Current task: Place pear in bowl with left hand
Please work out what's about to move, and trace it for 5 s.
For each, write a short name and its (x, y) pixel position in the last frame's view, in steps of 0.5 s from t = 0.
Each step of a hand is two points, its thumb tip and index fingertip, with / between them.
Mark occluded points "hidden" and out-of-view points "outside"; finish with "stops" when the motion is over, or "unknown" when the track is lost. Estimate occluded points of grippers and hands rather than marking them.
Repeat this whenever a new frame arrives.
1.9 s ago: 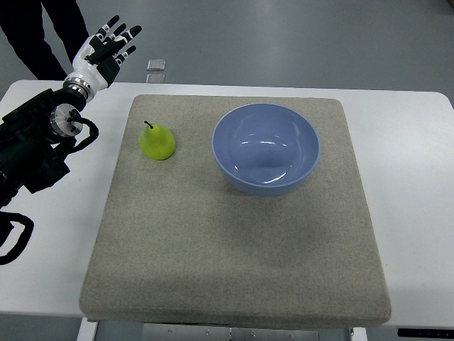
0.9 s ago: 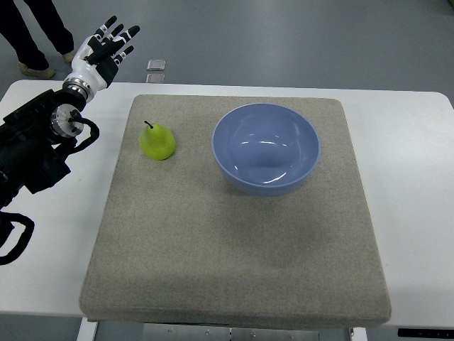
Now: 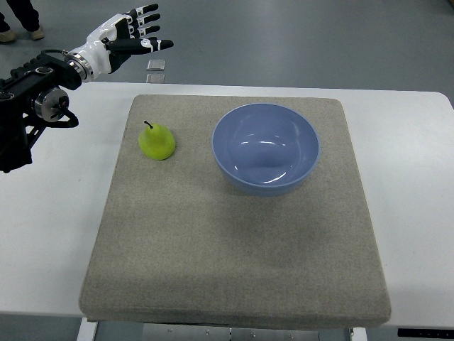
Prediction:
white and black robot hand: (173, 44)/(157, 6) (176, 80)/(180, 27) (134, 119)/(168, 68) (132, 132)/(172, 88) (131, 144)/(175, 108) (131, 154)/(179, 124) (135, 158)/(181, 129) (138, 160)/(182, 132) (143, 163)/(178, 141) (147, 160)/(176, 140) (148, 154)/(177, 134)

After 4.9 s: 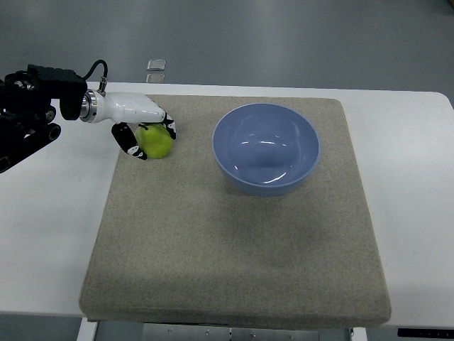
green pear: (154, 141) (165, 116) (189, 101) (229, 108) (252, 128) (251, 144) (255, 149) (271, 150) (281, 157) (274, 155) (270, 153)
white and black robot hand: (146, 158)/(175, 139) (158, 136)/(187, 114) (181, 122)/(211, 98) (219, 130)/(253, 106) (242, 149)/(277, 127) (241, 164)/(275, 143) (245, 168)/(281, 145) (250, 164)/(293, 135) (245, 148)/(287, 110) (235, 110)/(266, 59) (220, 78)/(233, 24)

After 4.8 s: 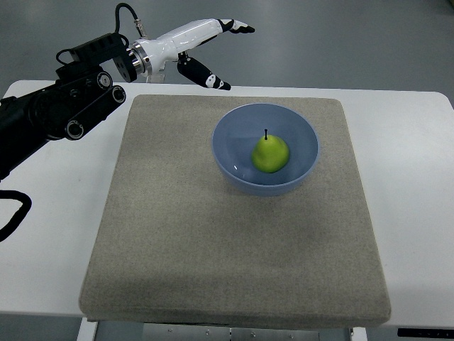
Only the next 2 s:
white and black robot hand: (230, 88)/(254, 31) (207, 64)/(206, 17) (183, 41)/(159, 3) (173, 37)/(146, 5) (167, 39)/(143, 13)

